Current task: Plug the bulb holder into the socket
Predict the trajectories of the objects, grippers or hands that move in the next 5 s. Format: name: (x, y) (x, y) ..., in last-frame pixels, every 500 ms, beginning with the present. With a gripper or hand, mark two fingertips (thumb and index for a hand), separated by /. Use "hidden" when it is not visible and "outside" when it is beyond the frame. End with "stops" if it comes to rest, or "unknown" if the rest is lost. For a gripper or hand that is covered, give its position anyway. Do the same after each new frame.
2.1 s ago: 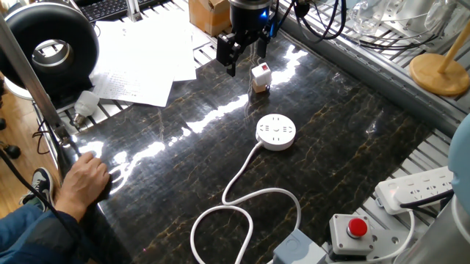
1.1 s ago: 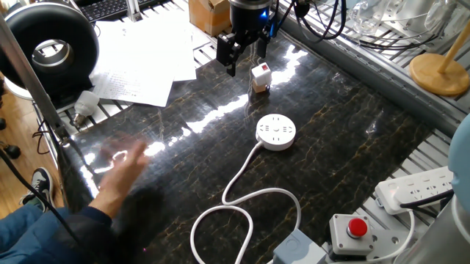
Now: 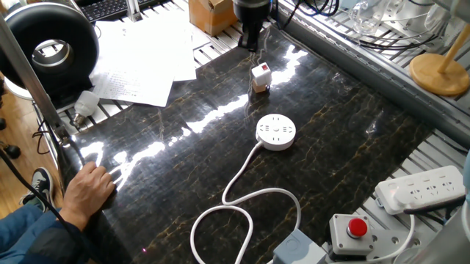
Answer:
gripper: (252, 50)/(252, 50) (249, 52)/(249, 52) (257, 54)/(257, 54) (258, 53)/(258, 52) (257, 52)/(257, 51) (261, 52)/(261, 51) (270, 50)/(270, 49) (279, 59)/(275, 40) (277, 66)/(270, 47) (271, 64)/(262, 45) (265, 67)/(256, 48)

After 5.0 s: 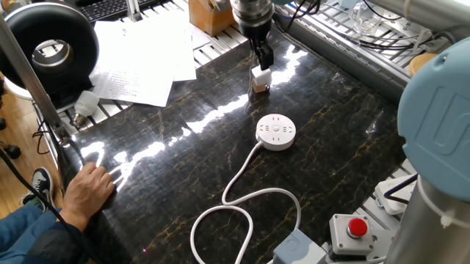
gripper: (265, 68)/(256, 49) (268, 71)/(258, 52) (270, 70)/(260, 50) (269, 73)/(258, 53) (268, 77)/(258, 57) (269, 82)/(259, 62) (270, 84)/(260, 64) (269, 84)/(260, 66) (268, 85)/(260, 68) (263, 79)/(261, 75) (262, 72)/(262, 72)

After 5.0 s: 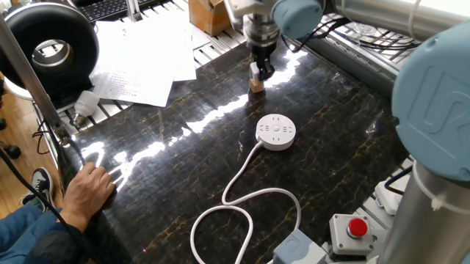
white bulb holder with red switch: (258, 70) (264, 70) (261, 88) (256, 89) (252, 77) (247, 74) (237, 83) (238, 84) (253, 85) (247, 86) (231, 82)
round white power socket: (276, 132) (276, 132) (248, 139) (160, 146) (205, 106) (204, 106) (164, 119) (187, 94) (181, 106) (185, 123) (208, 130)
human hand: (78, 175)/(92, 163) (151, 164)/(178, 161) (177, 190)/(191, 189) (98, 194)/(113, 190) (143, 152)/(154, 148) (137, 154)/(148, 149) (110, 179)/(121, 173) (156, 155)/(167, 151) (149, 174)/(161, 169) (174, 199)/(190, 197) (170, 206)/(186, 203)
gripper: (261, 73)/(261, 73) (266, 73)/(266, 73) (256, 89)/(256, 89) (250, 92)/(250, 92) (247, 77)/(248, 76) (241, 74)/(241, 74) (229, 86)/(230, 85) (229, 84)/(230, 83) (246, 86)/(246, 86) (243, 87)/(243, 87) (228, 82)/(228, 82)

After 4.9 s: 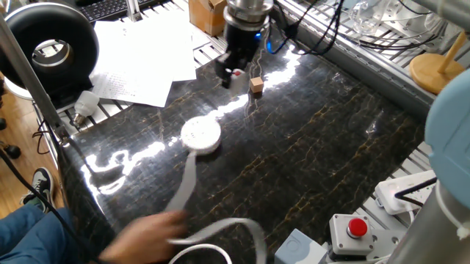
white bulb holder with red switch: (236, 81) (211, 83) (208, 82) (215, 85) (222, 89) (217, 85) (226, 87) (238, 94) (240, 99) stops
round white power socket: (201, 135) (234, 109) (234, 110) (231, 113) stops
human hand: (166, 215)/(183, 213) (186, 169)/(198, 166) (178, 167)/(189, 165) (175, 170)/(188, 169) (173, 173)/(186, 172) (210, 183)/(225, 184) (225, 180)/(241, 178) (226, 177)/(241, 175) stops
gripper: (230, 82)/(230, 82) (208, 82)/(208, 82) (204, 80)/(204, 80) (214, 84)/(215, 84) (220, 92)/(220, 91) (217, 90)/(217, 89) (224, 91)/(224, 90) (236, 93)/(236, 93) (236, 99)/(237, 99) stops

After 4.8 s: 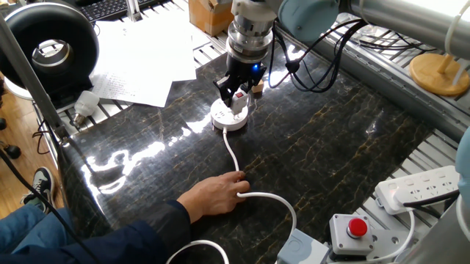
gripper: (234, 101)/(234, 101) (233, 101)/(234, 101) (234, 101)/(234, 101) (234, 101)/(234, 101) (234, 102)/(234, 102) (233, 101)/(233, 101) (232, 102)/(233, 102) (233, 102)/(234, 102) (235, 101)/(235, 101) (233, 100)/(233, 100) (223, 104)/(241, 94)

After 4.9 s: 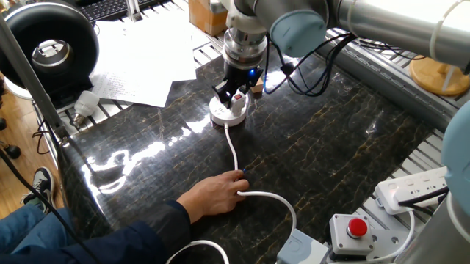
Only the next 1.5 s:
gripper: (227, 102)/(237, 97) (220, 98)/(242, 83) (229, 80)/(230, 79) (239, 69)/(239, 68)

